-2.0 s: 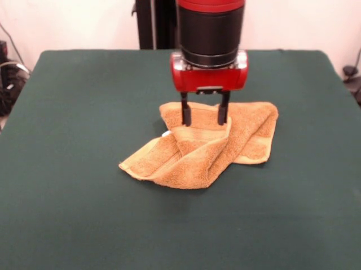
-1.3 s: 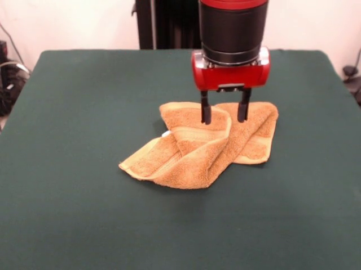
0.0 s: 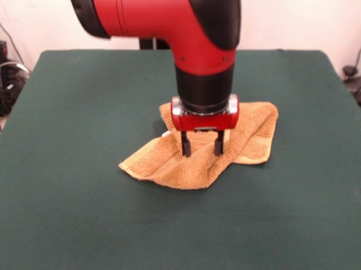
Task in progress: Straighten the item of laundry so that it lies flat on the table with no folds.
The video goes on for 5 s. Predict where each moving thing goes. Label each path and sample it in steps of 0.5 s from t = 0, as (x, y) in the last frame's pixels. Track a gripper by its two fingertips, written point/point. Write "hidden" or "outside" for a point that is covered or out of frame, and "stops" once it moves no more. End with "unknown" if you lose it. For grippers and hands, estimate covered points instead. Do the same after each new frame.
orange towel: (204, 144) (204, 144) (204, 144) (204, 144) (204, 144) (204, 144) (204, 144) (203, 143) (197, 134) (161, 135) (142, 136)
red and black robot gripper: (187, 156)/(218, 155) (189, 162)/(219, 161) (188, 163)/(219, 162) (188, 163)/(219, 162) (188, 163)/(218, 162) (189, 162)/(217, 162) (195, 161)/(210, 160) (190, 156)/(205, 156) (152, 129)/(168, 129) (89, 98)/(105, 100) (66, 84)/(83, 86)

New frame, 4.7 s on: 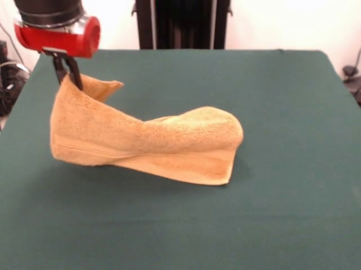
orange towel: (144, 137) (141, 135) (139, 133) (136, 128) stops
red and black robot gripper: (64, 87)/(81, 89) (67, 82)/(84, 84) (71, 77)/(88, 79) (74, 65)/(91, 67) (78, 58)/(95, 60) (83, 61)/(100, 63) (84, 64)/(101, 66) (83, 66)/(100, 67) (84, 66)/(102, 67) stops

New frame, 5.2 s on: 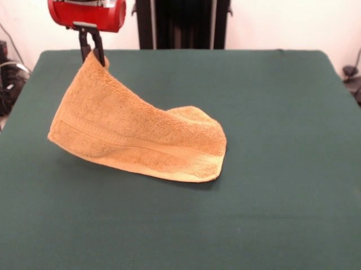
orange towel: (134, 127) (134, 127) (134, 127) (134, 127) (134, 127) (133, 127) (131, 165) stops
red and black robot gripper: (86, 65)/(104, 66) (85, 64)/(102, 66) (85, 64)/(102, 66) (85, 64)/(102, 66) (85, 64)/(102, 66) (81, 64)/(101, 67) (68, 62)/(101, 67) (65, 62)/(98, 67) stops

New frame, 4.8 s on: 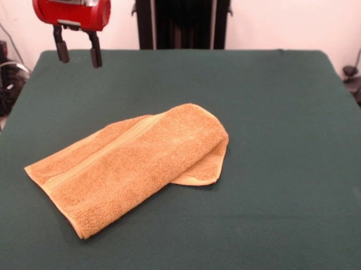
red and black robot gripper: (64, 62)/(98, 67) (64, 62)/(98, 67) (64, 62)/(98, 67) (64, 62)/(98, 67) (63, 62)/(96, 67) (57, 60)/(89, 66) (45, 57)/(76, 63) stops

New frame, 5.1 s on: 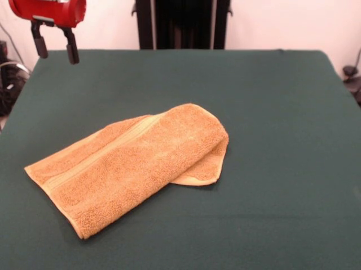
red and black robot gripper: (43, 57)/(74, 63) (43, 57)/(74, 63) (44, 56)/(75, 63) (44, 53)/(75, 59) (44, 52)/(76, 57) (44, 52)/(76, 57) (44, 52)/(76, 57) (44, 52)/(76, 58) (48, 60)/(79, 65) (64, 88)/(92, 92) (79, 114)/(105, 116)

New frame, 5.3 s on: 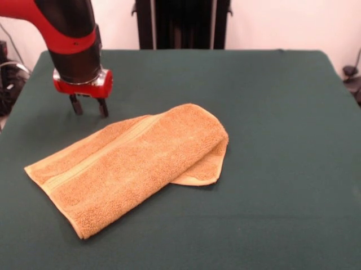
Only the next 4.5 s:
red and black robot gripper: (79, 114)/(105, 116) (74, 107)/(100, 110) (56, 83)/(84, 89) (22, 46)/(52, 54) (17, 42)/(48, 49) (19, 43)/(49, 50) (18, 44)/(49, 51) (7, 52)/(39, 59) (1, 62)/(30, 70) (0, 64)/(24, 72)

